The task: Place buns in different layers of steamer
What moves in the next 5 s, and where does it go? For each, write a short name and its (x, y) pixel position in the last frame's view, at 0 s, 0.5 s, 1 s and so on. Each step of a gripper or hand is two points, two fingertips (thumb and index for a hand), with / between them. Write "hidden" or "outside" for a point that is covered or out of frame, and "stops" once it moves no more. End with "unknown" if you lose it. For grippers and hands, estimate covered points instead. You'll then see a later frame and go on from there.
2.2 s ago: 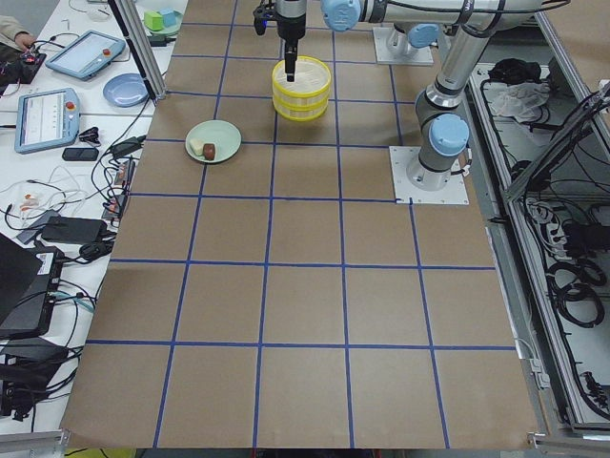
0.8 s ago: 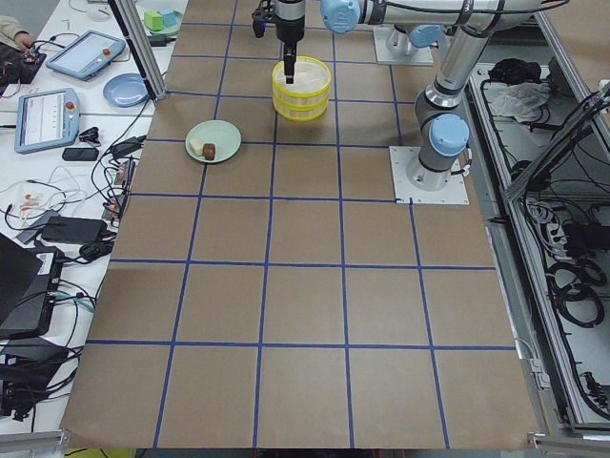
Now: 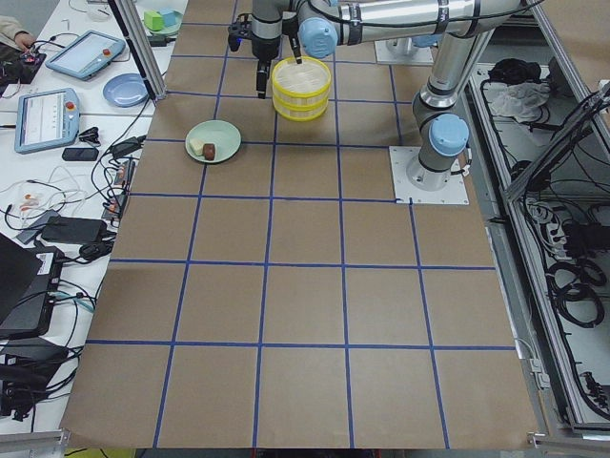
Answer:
white bun: (196, 146) (196, 146) (196, 146) (196, 146) (196, 146) (196, 146) (196, 146) (207, 135) (226, 115) (246, 95) (267, 85)
yellow steamer layer: (301, 82) (301, 78) (302, 51) (303, 22) (303, 3) stops
robot's left gripper: (262, 99)/(266, 80) (223, 119)/(230, 101) (199, 133)/(209, 115) (192, 142)/(203, 126) (188, 145)/(201, 130) (190, 150)/(203, 135) (193, 152)/(204, 138) (196, 143)/(198, 141) (203, 117)/(204, 115) (234, 93)/(234, 91) (276, 84)/(276, 83)
robot's right gripper: (300, 66)/(298, 58) (298, 62)/(297, 61) (292, 36)/(292, 35) outside outside stops

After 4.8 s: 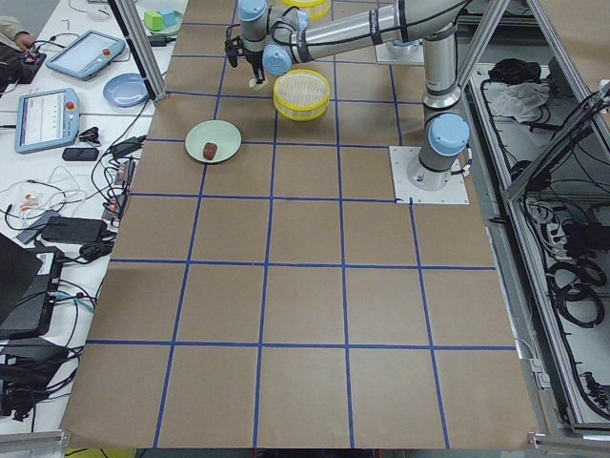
white bun: (256, 84) (279, 86) (294, 88) (294, 91) (294, 92) hidden hidden hidden hidden hidden hidden
brown bun: (210, 151) (210, 151) (210, 151) (210, 151) (210, 151) (210, 151) (210, 151) (210, 151) (211, 150) (212, 150) (218, 139)
yellow steamer layer: (305, 1) (306, 1) (306, 1) (306, 1) (305, 3) (302, 14) (299, 38) (299, 63) (299, 71) (300, 79) (301, 81)
human hand: (33, 44)/(27, 50) (33, 44)/(27, 50) (33, 44)/(27, 50) outside (17, 21)/(21, 20) (25, 31)/(24, 33) (33, 44)/(28, 49) (33, 44)/(28, 49) (33, 44)/(28, 49) (33, 44)/(28, 49) outside
robot's left gripper: (259, 84)/(258, 82) (289, 85)/(288, 84) (298, 91)/(292, 80) (292, 97)/(284, 80) (255, 111)/(256, 93) (220, 127)/(227, 112) (201, 143)/(211, 128) (200, 152)/(211, 136) (201, 156)/(213, 141) (206, 157)/(214, 147) (211, 151)/(214, 147)
robot's right gripper: outside outside outside outside outside outside (295, 23)/(294, 22) (296, 50)/(295, 49) (297, 60)/(297, 58) (297, 65)/(297, 64) (297, 66)/(296, 62)

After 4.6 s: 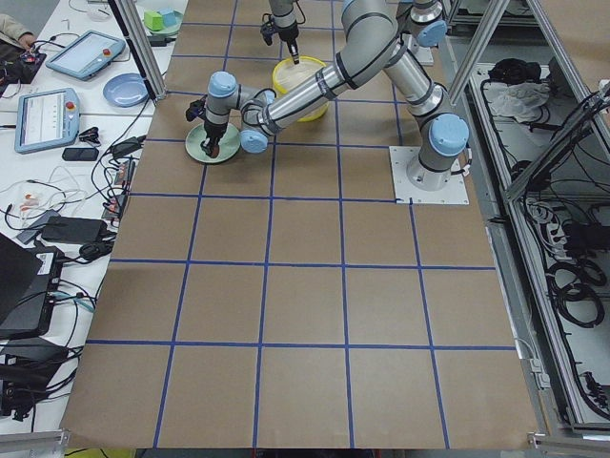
brown bun: (213, 150) (220, 135) (229, 119) (255, 90) (277, 71) (293, 70) (289, 73) (284, 76) stops
robot's left gripper: (208, 156)/(214, 149) (212, 149)/(215, 145) (226, 124)/(227, 120) (254, 96)/(254, 93) (278, 75)/(277, 72) (295, 76)/(293, 73) (296, 80)/(285, 65) (274, 83)/(268, 64) (272, 88)/(273, 68) (283, 76)/(284, 57) (290, 70)/(291, 50)
robot's right gripper: (297, 65)/(297, 64) (295, 65)/(293, 57) (291, 30)/(287, 16) (298, 5)/outside outside outside stops

